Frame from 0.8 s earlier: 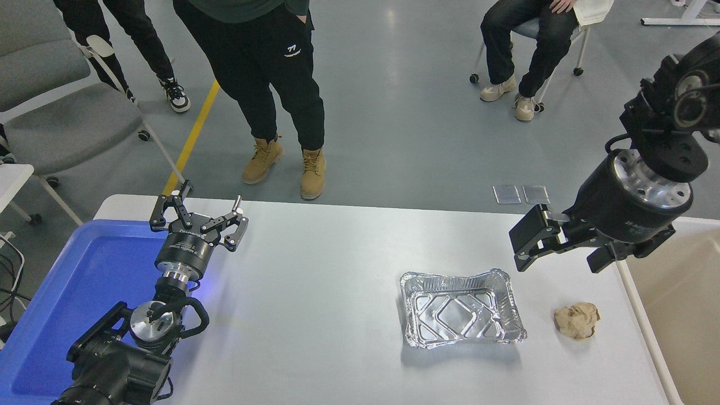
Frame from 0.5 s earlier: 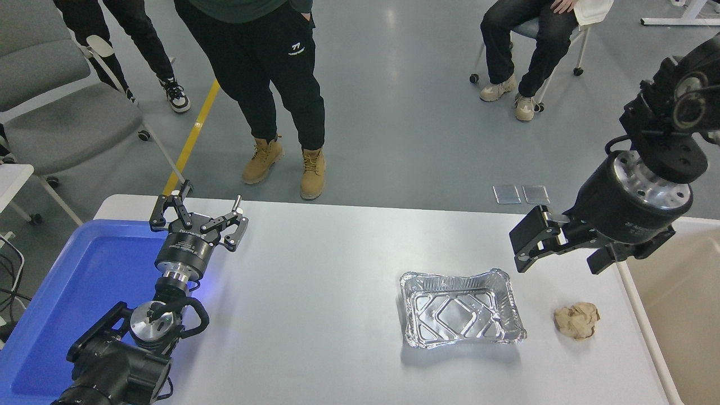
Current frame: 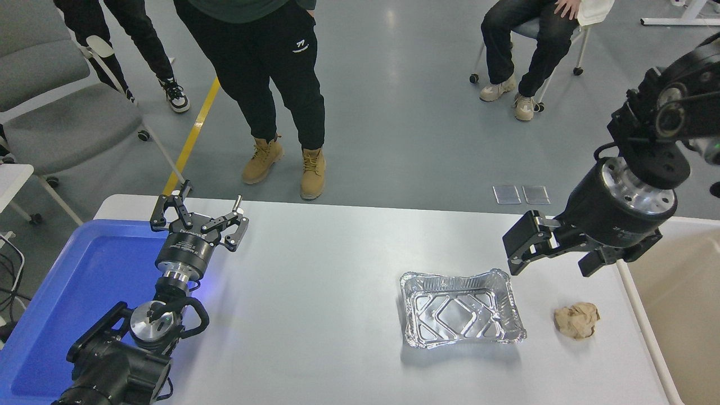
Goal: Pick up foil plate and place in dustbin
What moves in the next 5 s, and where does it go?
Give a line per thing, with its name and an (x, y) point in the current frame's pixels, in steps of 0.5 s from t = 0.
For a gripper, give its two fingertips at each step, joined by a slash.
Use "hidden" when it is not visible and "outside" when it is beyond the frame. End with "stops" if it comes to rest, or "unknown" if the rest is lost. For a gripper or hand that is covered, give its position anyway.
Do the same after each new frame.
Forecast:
aluminium foil tray: (461, 308) (461, 308) (461, 308) (461, 308) (461, 308) (465, 310) (471, 294) (482, 246) (514, 171) (632, 55) (703, 86)
robot's right gripper: (520, 266)/(587, 269) (493, 260)/(550, 260) (487, 282)/(536, 277) (480, 294)/(525, 285) (491, 302)/(533, 292) (513, 306)/(515, 305) (517, 296)/(517, 296) (537, 243)/(537, 243) (565, 179)/(565, 179) (707, 63)/(707, 63) outside

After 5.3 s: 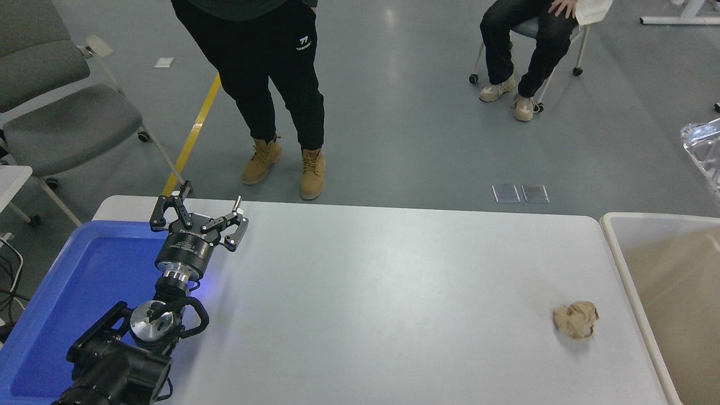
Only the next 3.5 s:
aluminium foil tray: (709, 155) (712, 253) (709, 280) (666, 323) hidden hidden hidden hidden
robot's right gripper: outside outside outside outside outside (716, 81)/outside (602, 100)/(649, 126) (518, 163)/(574, 164)

